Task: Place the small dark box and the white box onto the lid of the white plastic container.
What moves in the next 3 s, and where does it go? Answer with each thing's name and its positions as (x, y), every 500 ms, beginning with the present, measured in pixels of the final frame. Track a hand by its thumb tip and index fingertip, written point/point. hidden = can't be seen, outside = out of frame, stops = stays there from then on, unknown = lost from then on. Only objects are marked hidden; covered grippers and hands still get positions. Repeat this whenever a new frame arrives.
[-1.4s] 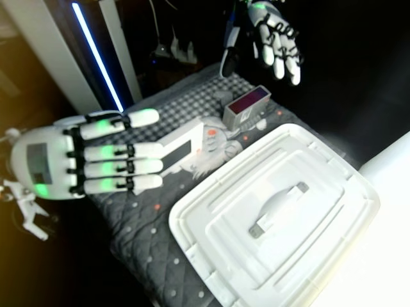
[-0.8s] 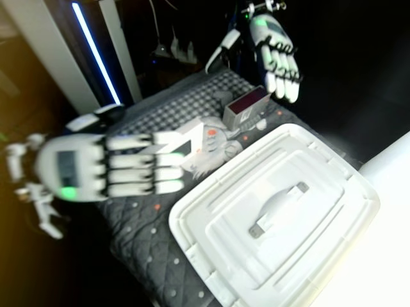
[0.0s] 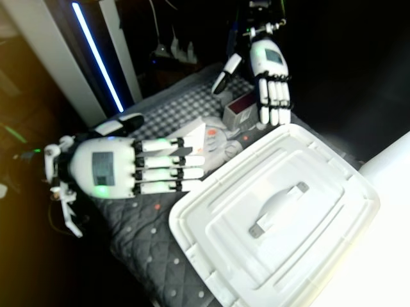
small dark mouse box: (247, 108) (258, 106) (270, 105) (281, 103) (324, 146) (333, 224) (333, 224)
flat white box: (172, 151) (178, 151) (184, 150) (190, 150) (232, 196) (239, 252) (242, 244)
left robot hand: (143, 120)/(198, 141) (154, 124)/(201, 143) (164, 128)/(205, 145) (175, 132)/(208, 146) (236, 148)/(290, 168) (216, 136)/(292, 138) (165, 108)/(243, 90)
right robot hand: (215, 93)/(265, 123) (231, 92)/(272, 122) (248, 92)/(279, 120) (265, 91)/(286, 119) (300, 131)/(359, 159) (269, 130)/(346, 150) (246, 97)/(298, 99)

